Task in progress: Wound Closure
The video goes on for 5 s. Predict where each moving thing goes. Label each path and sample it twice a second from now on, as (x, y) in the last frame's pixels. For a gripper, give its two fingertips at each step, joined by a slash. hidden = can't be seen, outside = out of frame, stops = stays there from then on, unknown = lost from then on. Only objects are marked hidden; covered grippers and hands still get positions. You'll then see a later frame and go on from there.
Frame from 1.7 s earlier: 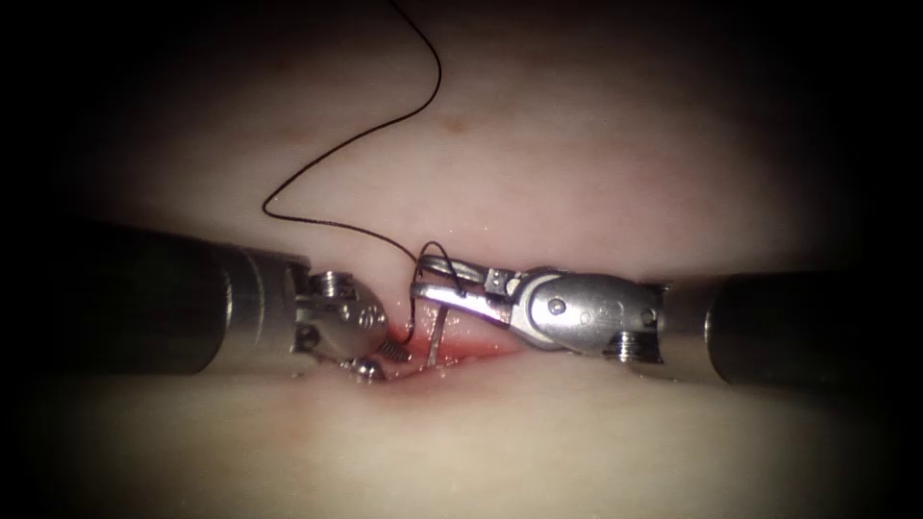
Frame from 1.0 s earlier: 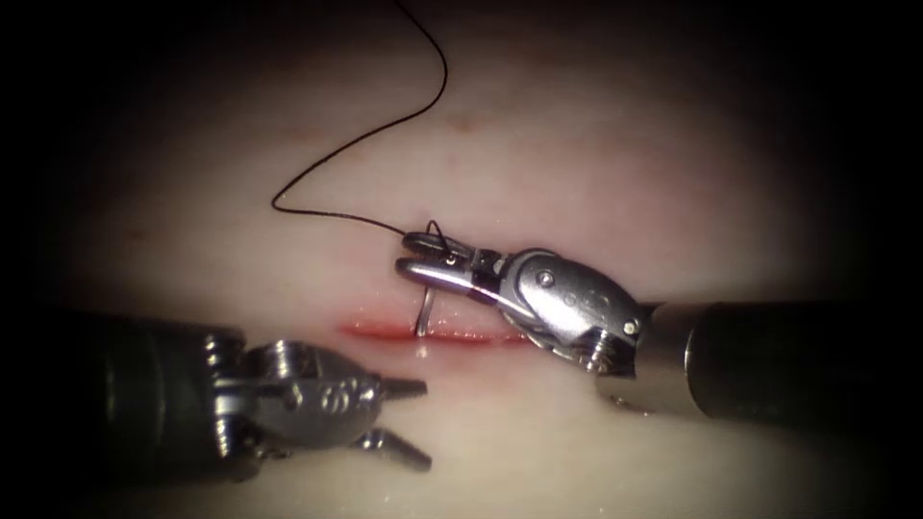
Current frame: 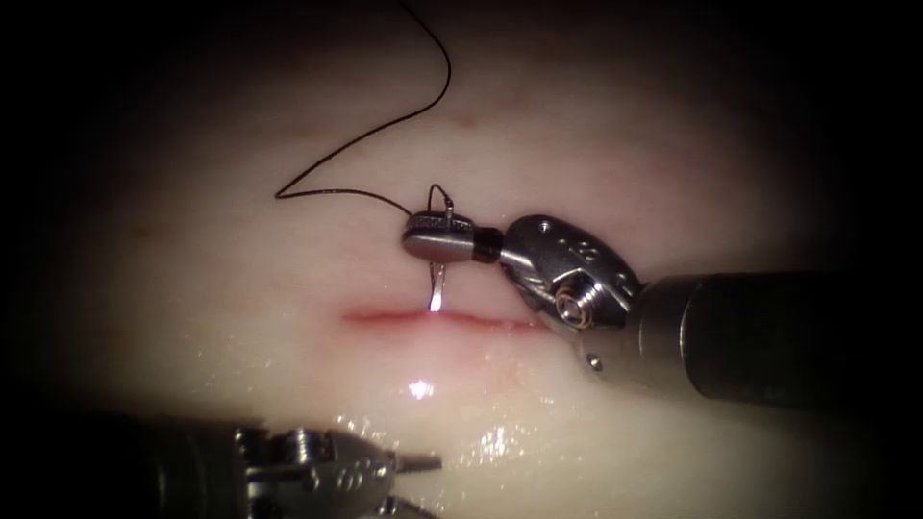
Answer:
curved suture needle: (440, 274) (441, 271) (439, 270) (425, 279) (415, 290) (415, 305) (422, 321) (428, 337) (427, 341) (425, 345) (422, 336)
left gripper: (441, 463)/(438, 517) (441, 461)/(439, 517) (440, 460)/(440, 515) (440, 463)/(440, 517) (440, 467)/(439, 517) (439, 472)/(437, 517) (438, 478)/(433, 517) (437, 484)/(430, 517) (415, 482)/(408, 517) (392, 480)/(387, 517) (397, 435)/(394, 496)
right gripper: (407, 223)/(402, 241) (409, 217)/(406, 234) (407, 214)/(404, 230) (387, 224)/(386, 243) (373, 237)/(373, 257) (374, 255)/(374, 274) (381, 275)/(382, 291) (388, 296)/(389, 308) (403, 301)/(410, 318) (418, 306)/(430, 328) (463, 306)/(480, 330)

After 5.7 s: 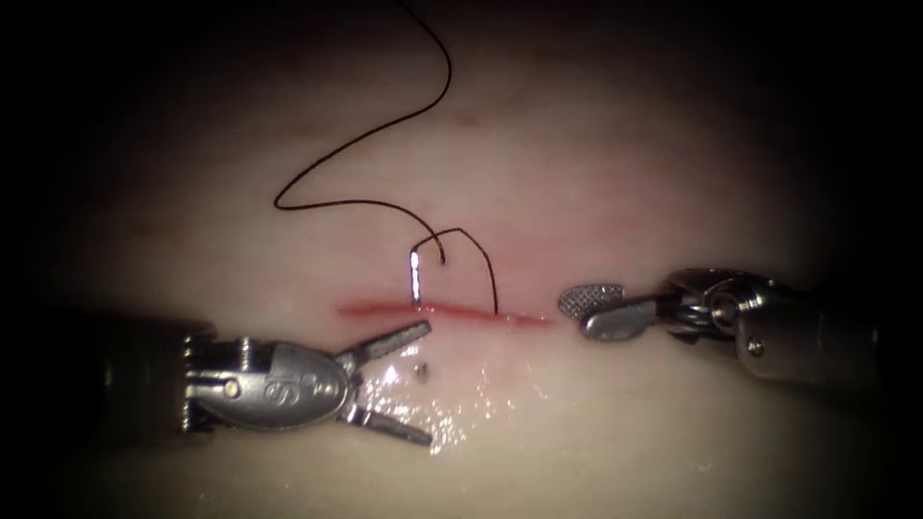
curved suture needle: (418, 311) (416, 317) (422, 372) (395, 411) (340, 438) (233, 451) (221, 471) (239, 454) (192, 458) (71, 359) (95, 319)
black suture thread: (378, 185) (377, 188) (370, 197) (375, 224) (375, 231) (369, 231) (373, 237) (391, 265) (387, 294) (332, 285) (332, 268)
left gripper: (430, 327)/(433, 441) (453, 355)/(453, 382) (462, 387)/(460, 410) (441, 420)/(433, 438) (390, 452)/(372, 471) (296, 482)/(272, 510) (286, 506)/(266, 517) (288, 453)/(276, 493) (217, 481)/(205, 494) (37, 384)/(32, 408) (71, 316)/(70, 351)
right gripper: (560, 301)/(581, 327) (564, 284)/(575, 313) (565, 307)/(565, 323) (528, 347)/(530, 414) (432, 379)/(438, 475) (398, 357)/(405, 444) (395, 395)/(396, 409) (405, 473)/(405, 489) outside (424, 409)/(425, 500) (412, 368)/(411, 438)

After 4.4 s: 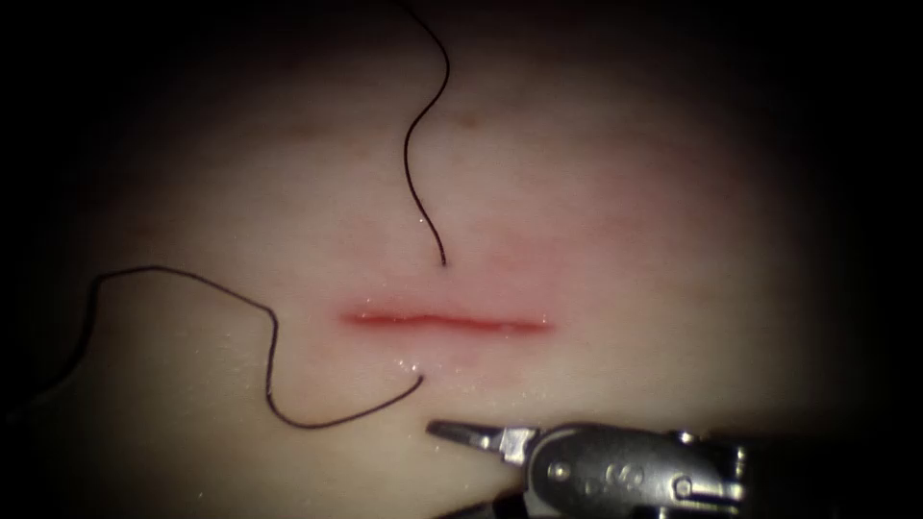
curved suture needle: (65, 371) (89, 329) (111, 294) (137, 339) (116, 282) (95, 225) (99, 228) (134, 223) stops
black suture thread: (332, 291) (332, 270) (335, 264) (332, 320) (314, 324) (296, 329) (291, 332) (296, 324) stops
left gripper: (29, 404)/(22, 425) (61, 329)/(61, 360) (98, 283)/(95, 324) (136, 340)/(134, 379) (115, 283)/(118, 316) (95, 225)/(102, 254) (105, 236)/(113, 267) (146, 238)/(153, 271) stops
right gripper: (428, 428)/(430, 517) (412, 356)/(411, 447) (410, 399)/(410, 414) outside outside (402, 359)/(407, 451) (402, 412)/(402, 427) outside outside (417, 337)/(427, 430) (400, 389)/(414, 457)

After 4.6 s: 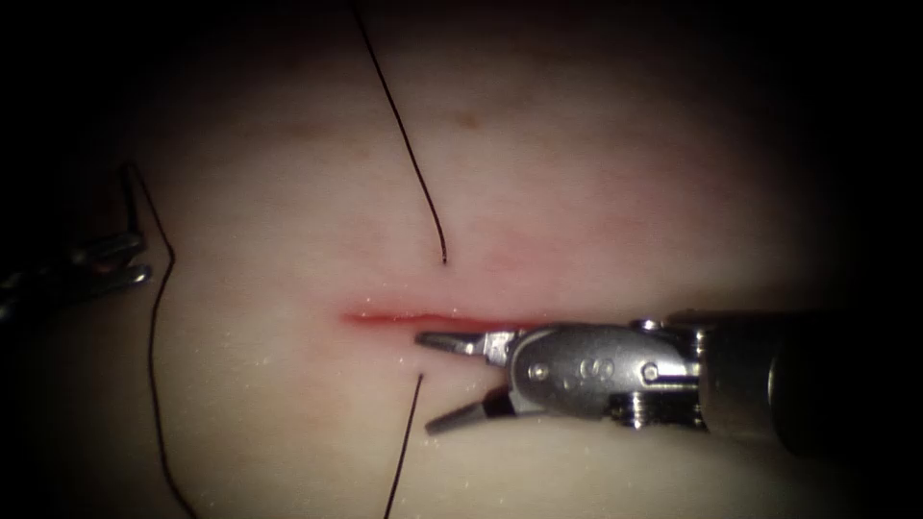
right gripper: (417, 337)/(427, 430) (396, 402)/(411, 464) (376, 467)/(396, 498) (376, 462)/(399, 498) (408, 353)/(431, 444) (404, 398)/(407, 414) outside (368, 465)/(395, 504) (410, 352)/(434, 443) outside outside

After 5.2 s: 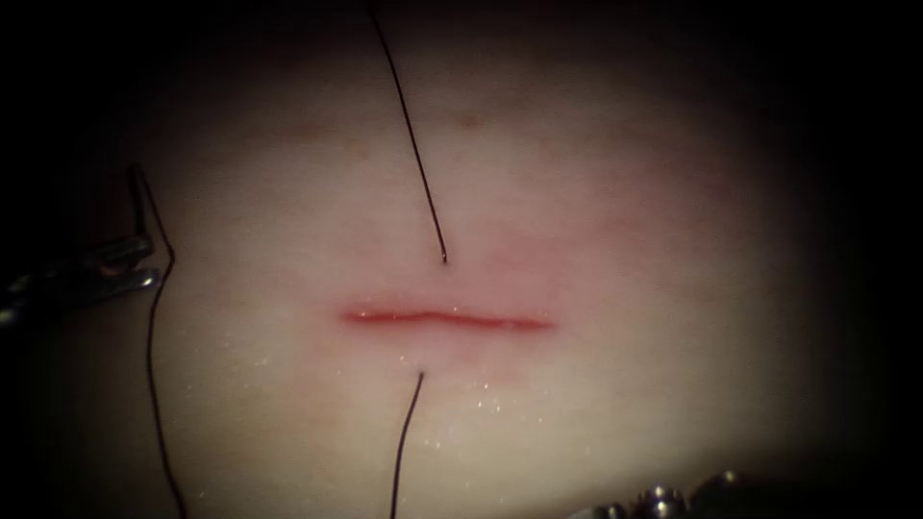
black suture thread: (304, 324) (312, 324) (317, 324) (313, 324) (309, 324) (317, 324) (316, 328) (309, 339) (306, 349) (306, 350) (305, 358)
right gripper: outside outside (392, 379)/(395, 394) (375, 412)/(394, 456) (358, 445)/(392, 517) (397, 391)/(410, 422) (419, 444)/(423, 451) (425, 517)/(430, 517) outside (405, 392)/(426, 452) (400, 471)/(405, 480)

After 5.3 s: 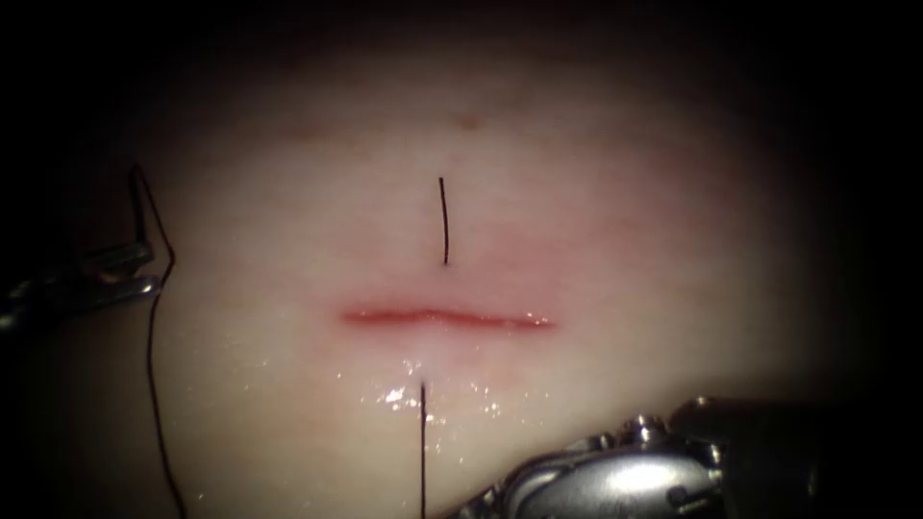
curved suture needle: (140, 229) (140, 229) (140, 229) (140, 229) (140, 229) (140, 229) (140, 229) (140, 229) (153, 214) (216, 173) (290, 127)
black suture thread: (303, 368) (418, 389) (418, 363) (459, 332) (459, 326) (459, 329) (444, 375) (444, 378) (444, 369) (440, 362) (435, 356)
left gripper: (151, 251)/(160, 285) (153, 252)/(160, 287) (153, 252)/(160, 287) (153, 252)/(160, 287) (150, 252)/(159, 287) (151, 252)/(160, 287) (151, 251)/(159, 285) (153, 252)/(159, 287) (166, 227)/(173, 260) (209, 166)/(238, 234) (260, 97)/(316, 208)
right gripper: (404, 517)/(408, 517) (551, 389)/(580, 483) (542, 235)/(521, 296) (460, 208)/(453, 215) (427, 196)/(425, 202) (405, 219)/(404, 226) (412, 187)/(410, 200) (418, 186)/(417, 200) (422, 164)/(422, 215) (518, 135)/(516, 210) (637, 105)/(633, 200)

